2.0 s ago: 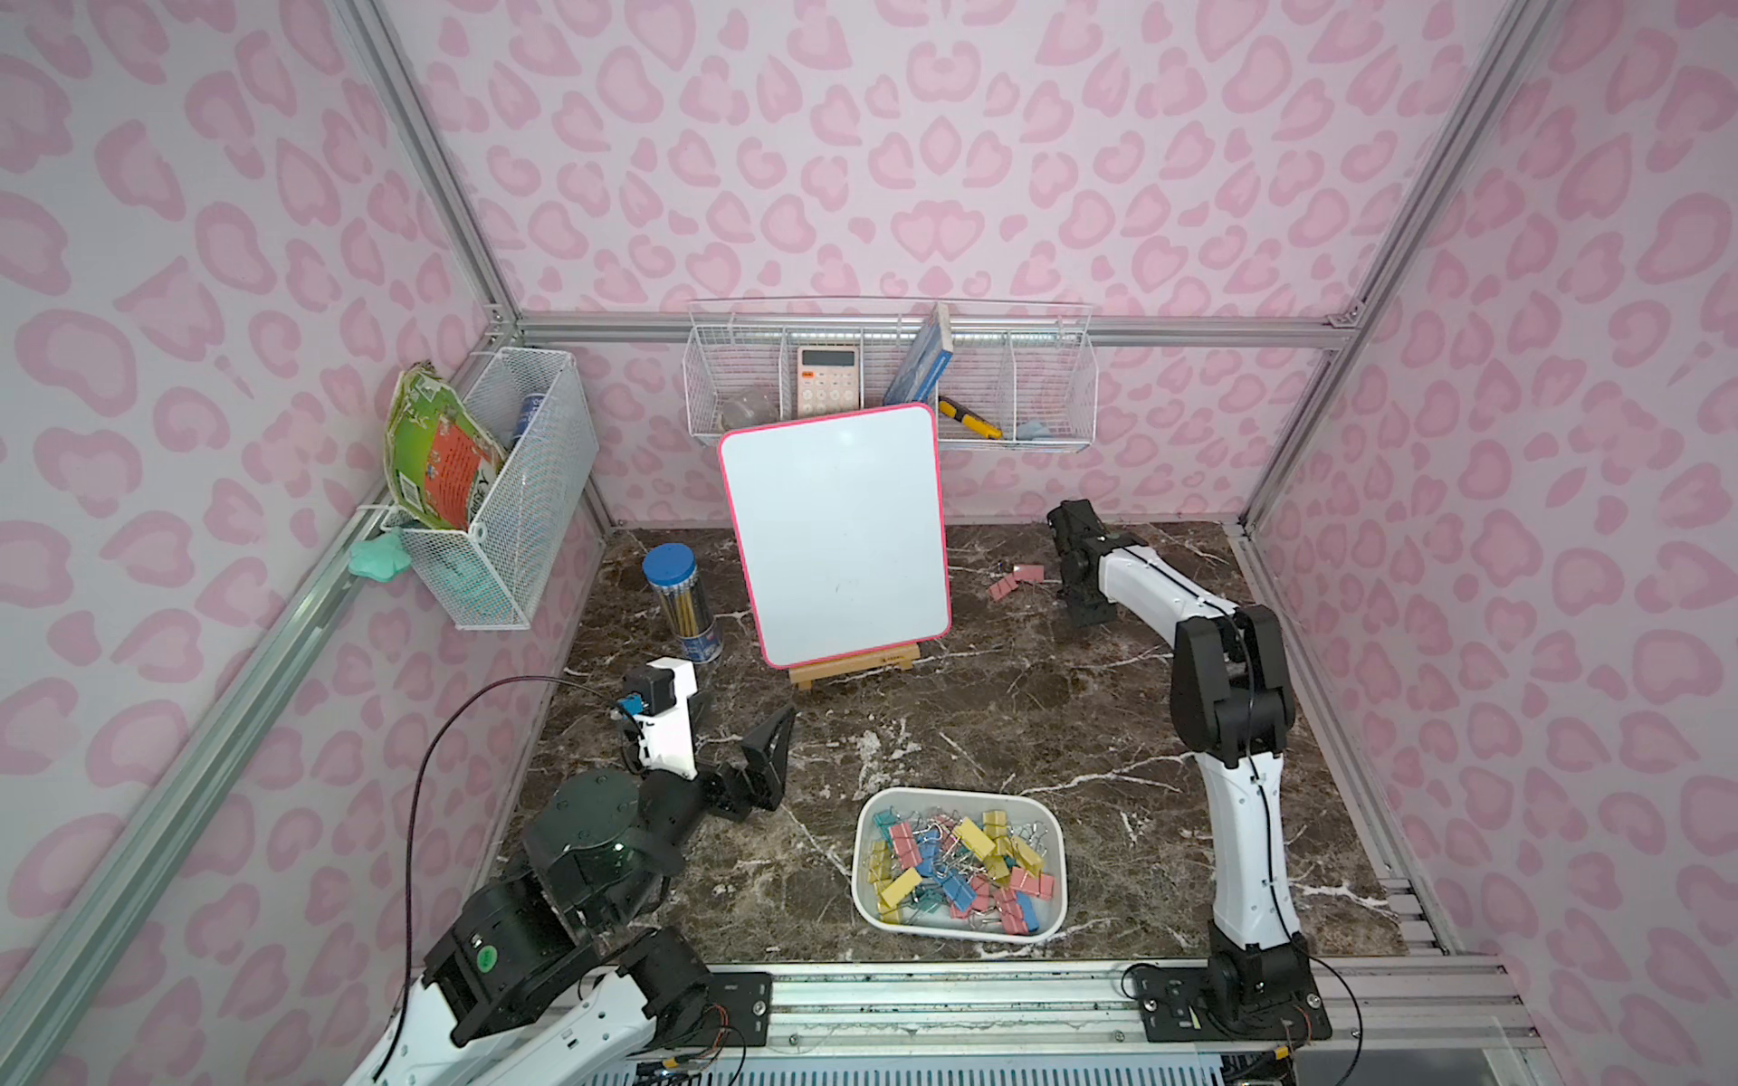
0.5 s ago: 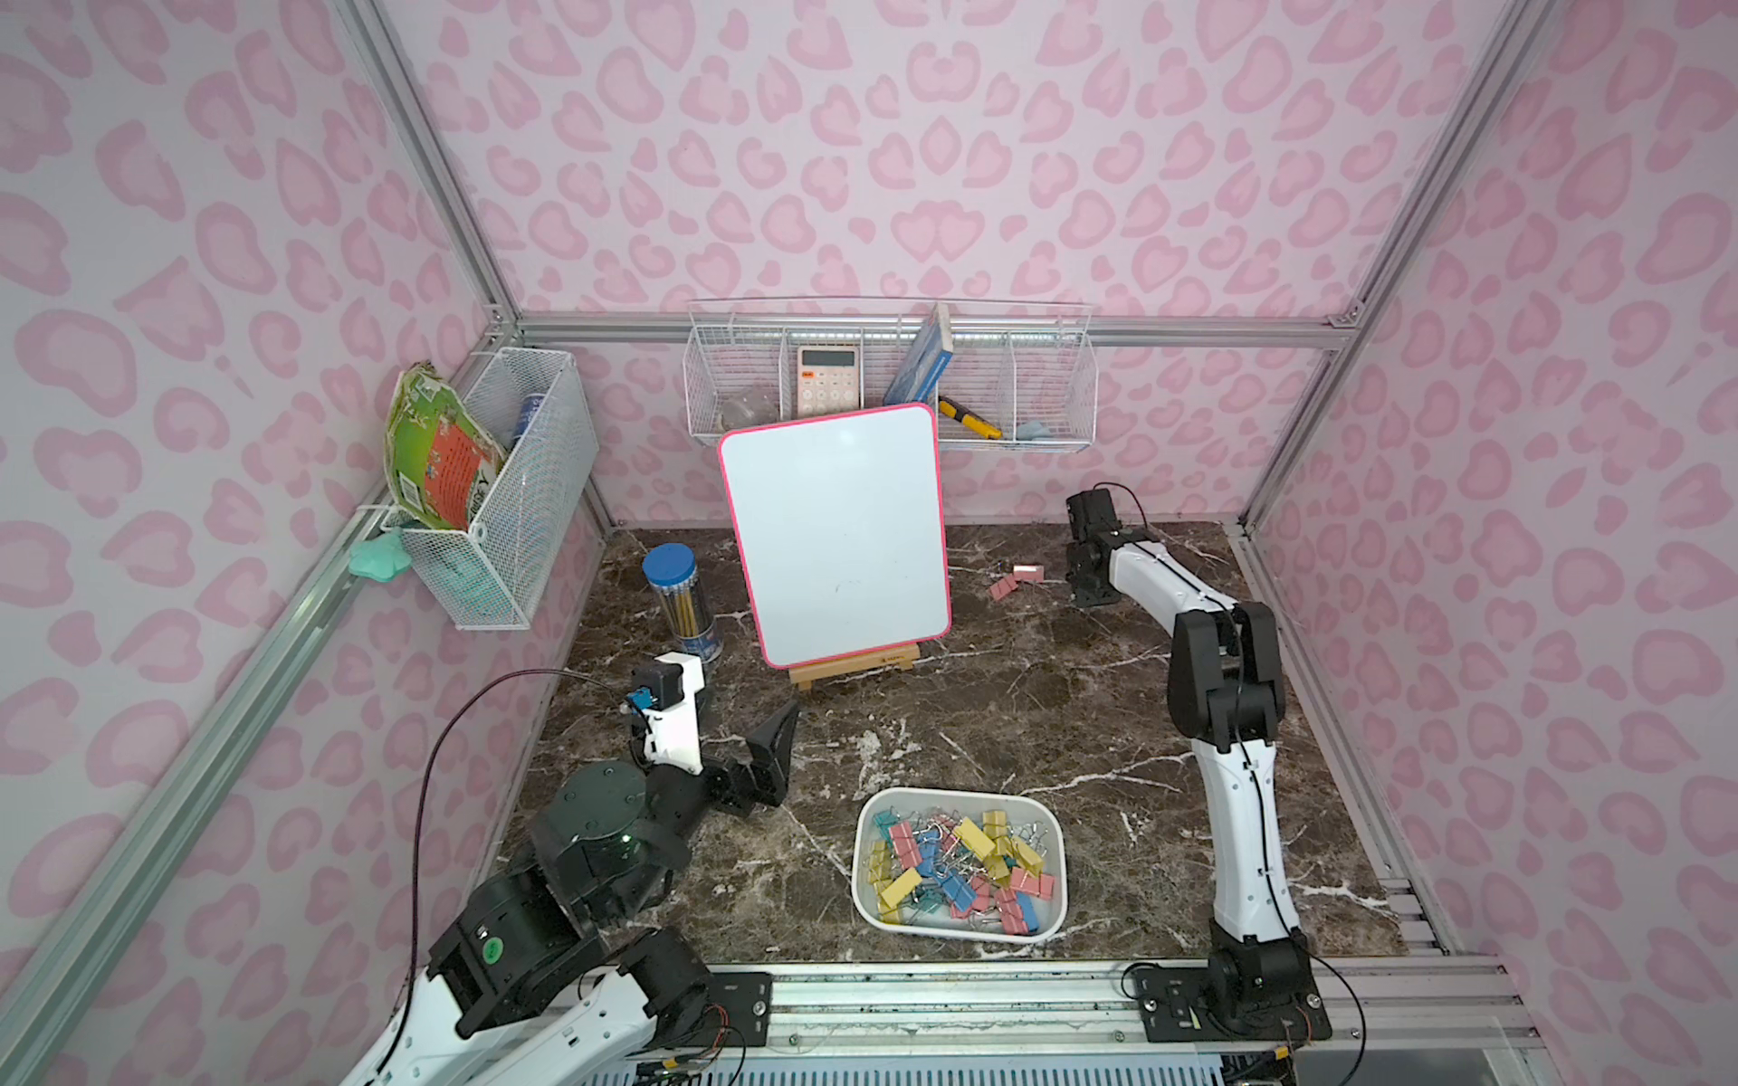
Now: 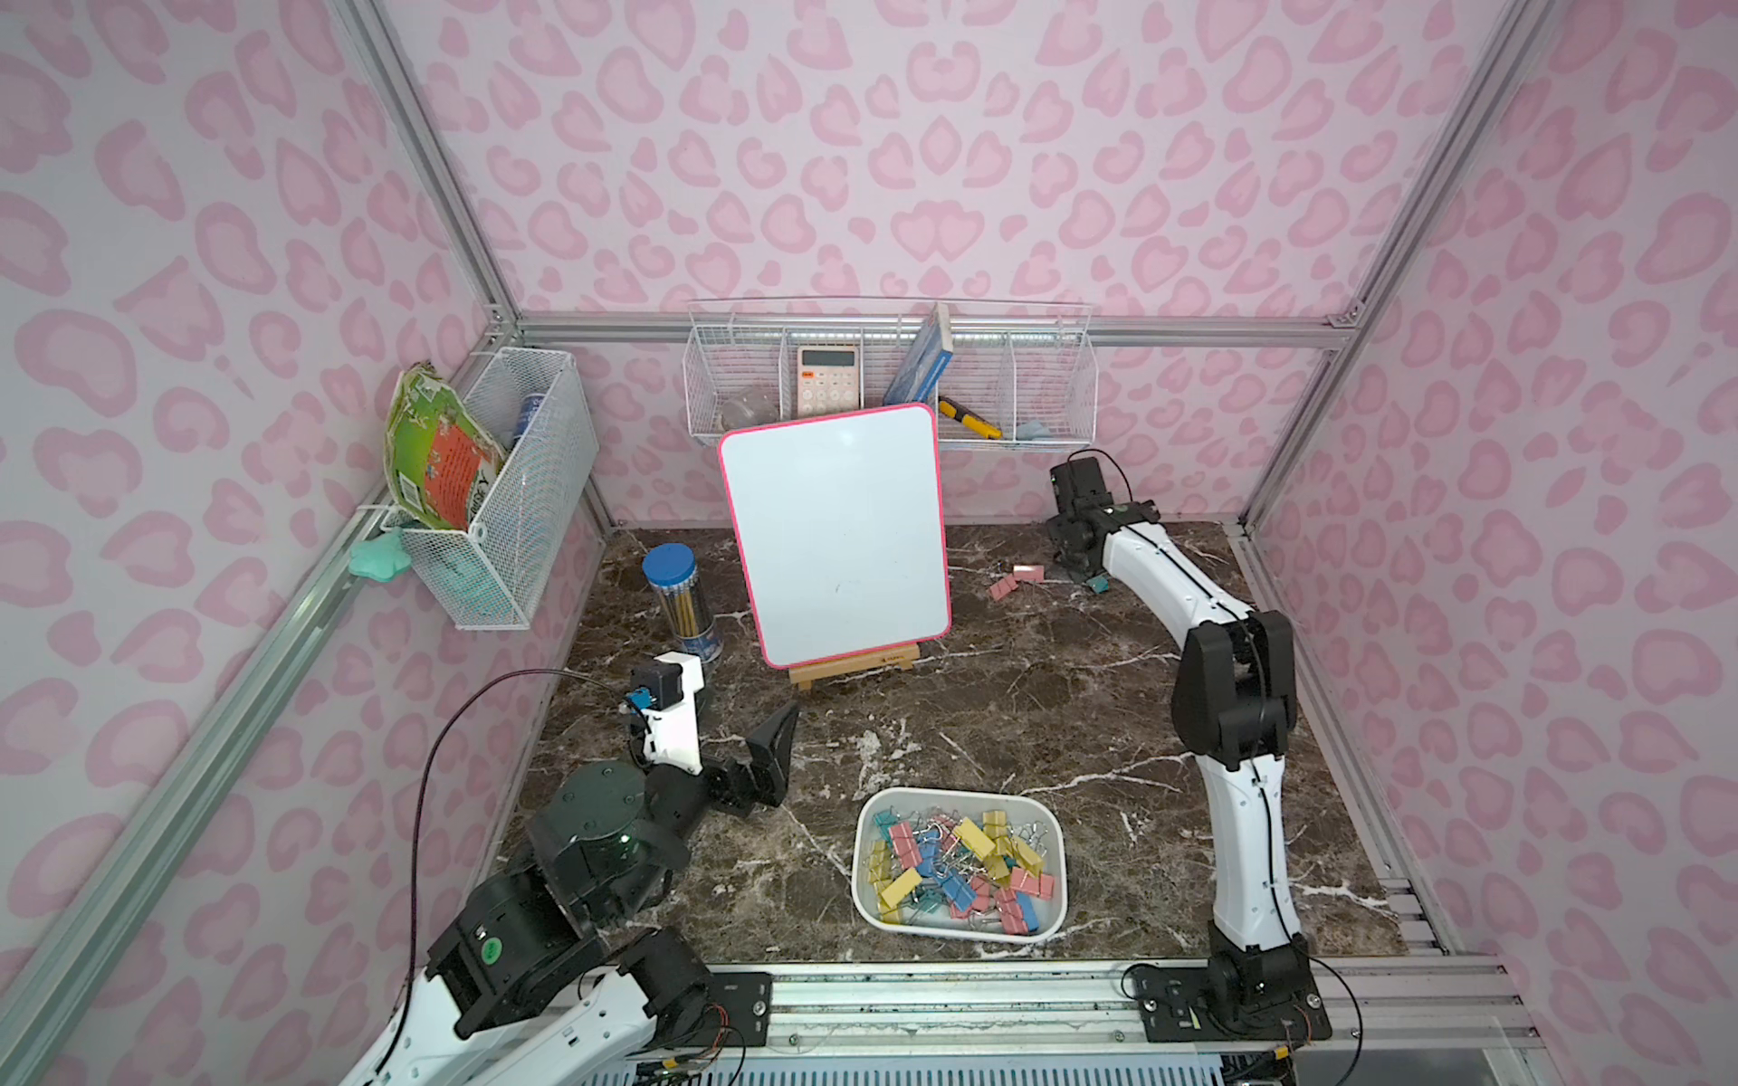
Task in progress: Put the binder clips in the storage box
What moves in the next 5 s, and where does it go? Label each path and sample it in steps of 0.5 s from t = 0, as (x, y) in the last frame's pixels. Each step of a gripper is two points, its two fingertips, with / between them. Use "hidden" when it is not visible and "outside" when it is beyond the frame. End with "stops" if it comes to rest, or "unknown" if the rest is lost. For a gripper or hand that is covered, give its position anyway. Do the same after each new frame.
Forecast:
teal binder clip: (1094, 578) (1094, 578) (1094, 578) (1094, 578) (1094, 578) (1094, 578) (1094, 578) (1097, 578) (1059, 630) hidden (980, 853)
robot's left gripper: (718, 687)/(799, 705) (721, 689)/(801, 709) (722, 687)/(802, 706) (768, 680)/(844, 703) (763, 673)/(839, 696) (746, 681)/(823, 704) (753, 680)/(830, 701) (754, 680)/(832, 700) (761, 667)/(840, 683) (766, 656)/(846, 668) (770, 651)/(849, 665)
robot's right gripper: (1073, 539)/(1083, 559) (1106, 535)/(1127, 553) (1103, 539)/(1130, 567) (1093, 542)/(1117, 570) (1076, 541)/(1097, 574) (1095, 533)/(1120, 569) (1095, 549)/(1112, 572) (1105, 558)/(1106, 559) (1054, 620)/(1055, 621) (973, 819)/(975, 819) (1015, 620)/(1044, 629)

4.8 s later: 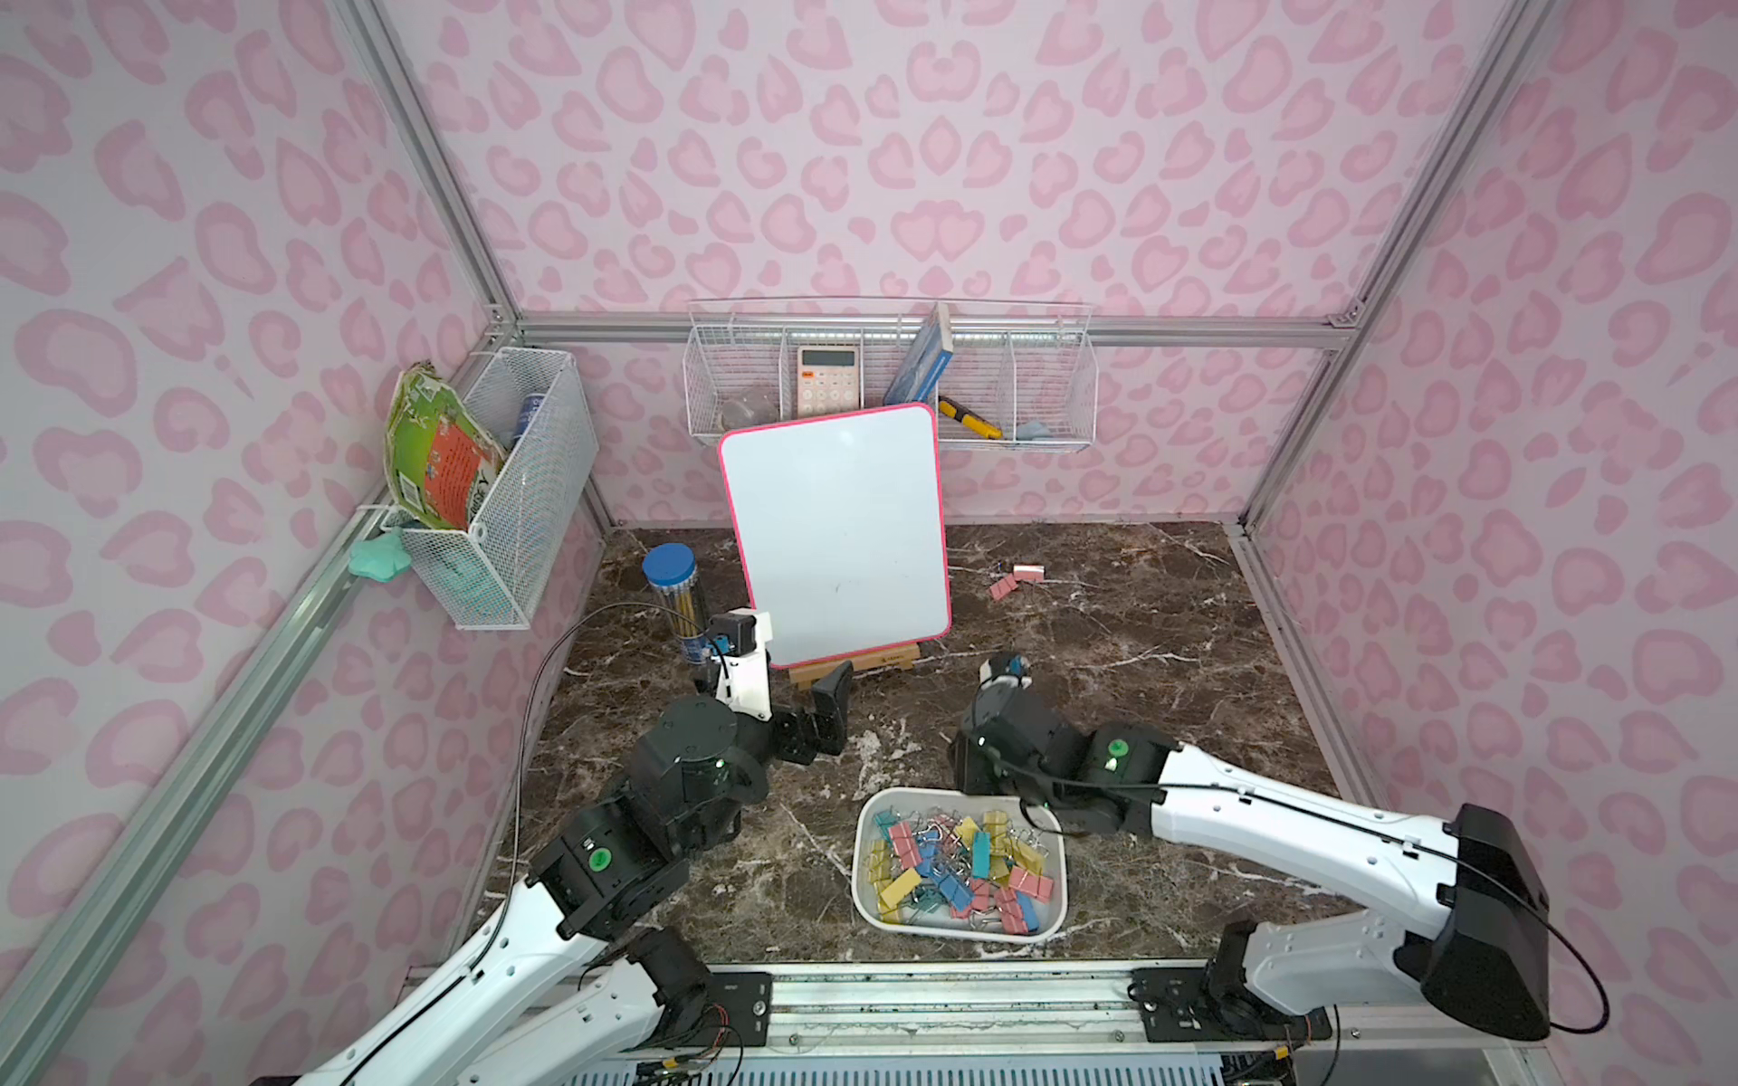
pink binder clip: (1002, 586) (1002, 586) (1002, 586) (1002, 586) (1002, 586) hidden hidden hidden hidden hidden (964, 874)
robot's left gripper: (771, 653)/(851, 667) (772, 658)/(851, 676) (766, 663)/(845, 681) (768, 664)/(847, 682) (773, 664)/(851, 683) (791, 659)/(869, 678) (834, 649)/(908, 666) (824, 646)/(899, 664) stops
robot's right gripper: (951, 749)/(985, 750) (1037, 542)/(1058, 553) (986, 549)/(1014, 553) (980, 557)/(1009, 558) (1001, 565)/(1005, 565) (1050, 599)/(1051, 599) (961, 834)/(970, 832) (1033, 628)/(1058, 636) (1010, 548)/(1051, 558) (1012, 562)/(1053, 566) (1028, 574)/(1054, 577)

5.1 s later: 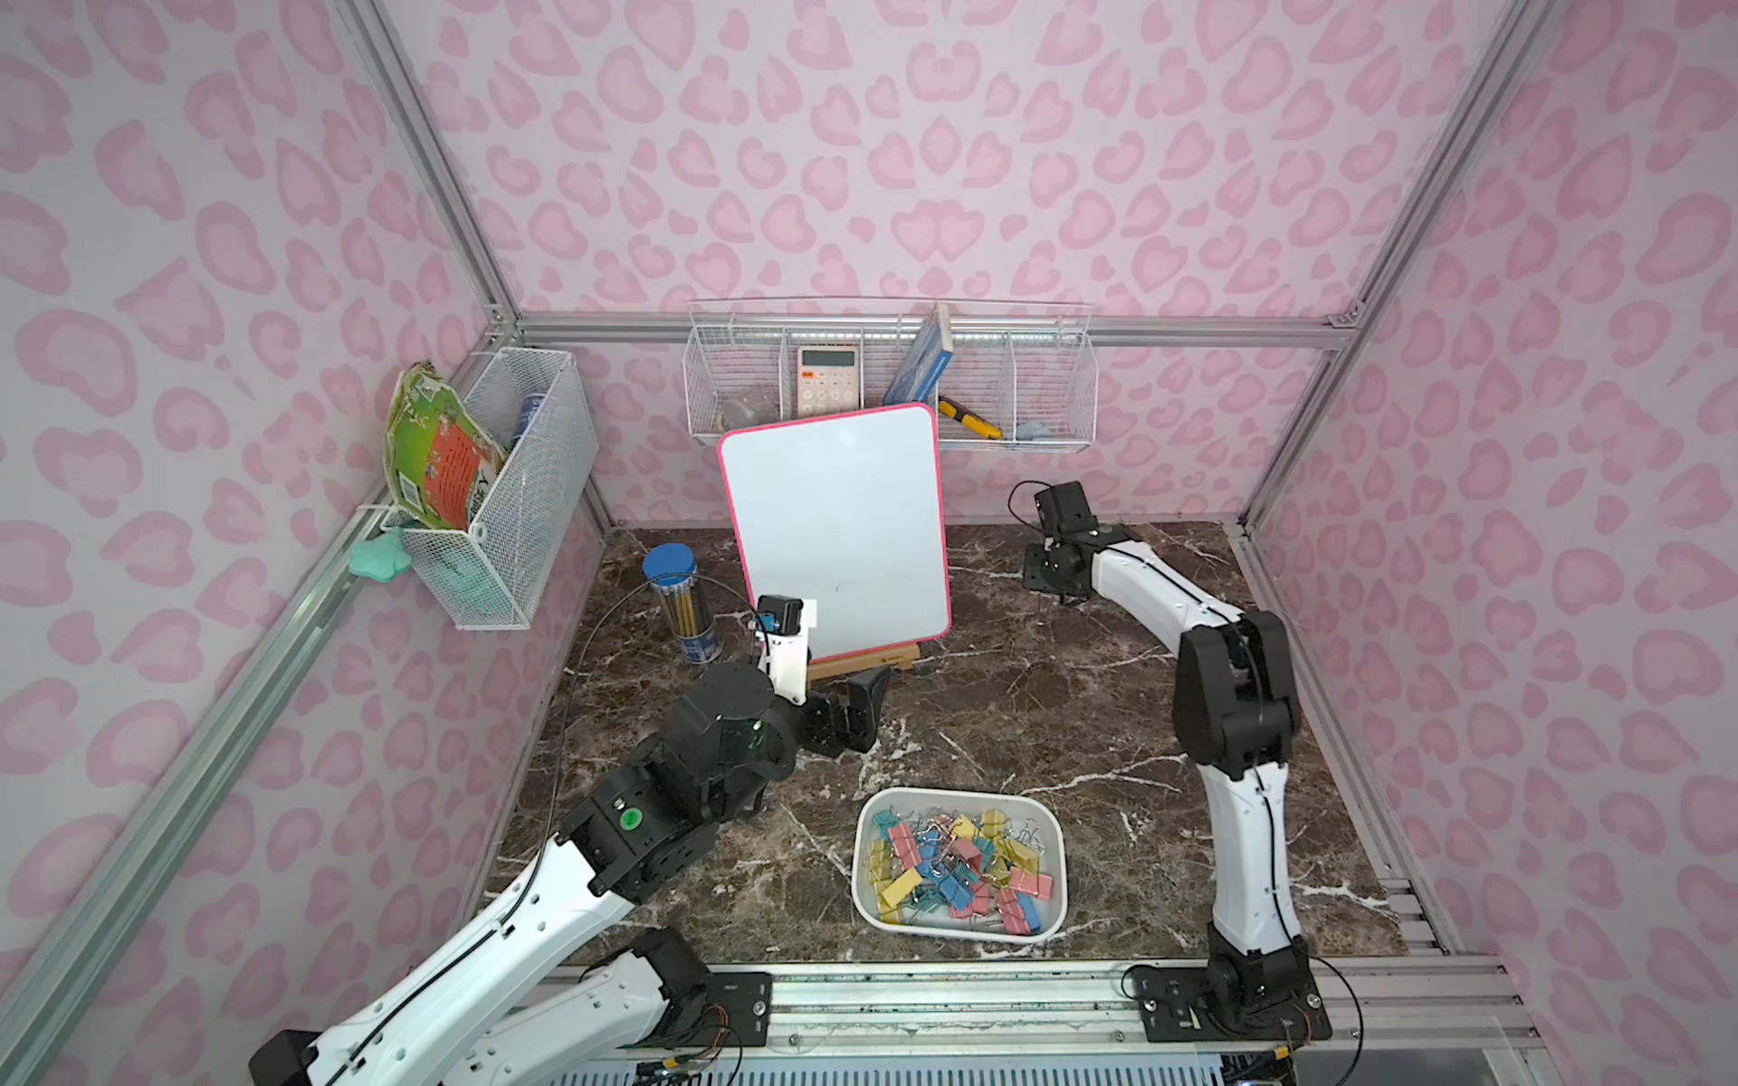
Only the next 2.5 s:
robot's left gripper: (812, 651)/(888, 671) (807, 655)/(884, 673) (783, 657)/(862, 669) (702, 673)/(786, 670) (638, 714)/(707, 699) (645, 680)/(711, 663)
robot's right gripper: (1033, 574)/(1060, 578) (998, 746)/(1030, 744) (990, 843)/(1035, 843) (1120, 672)/(1183, 695) (1182, 673)/(1250, 690) (1170, 661)/(1241, 673)

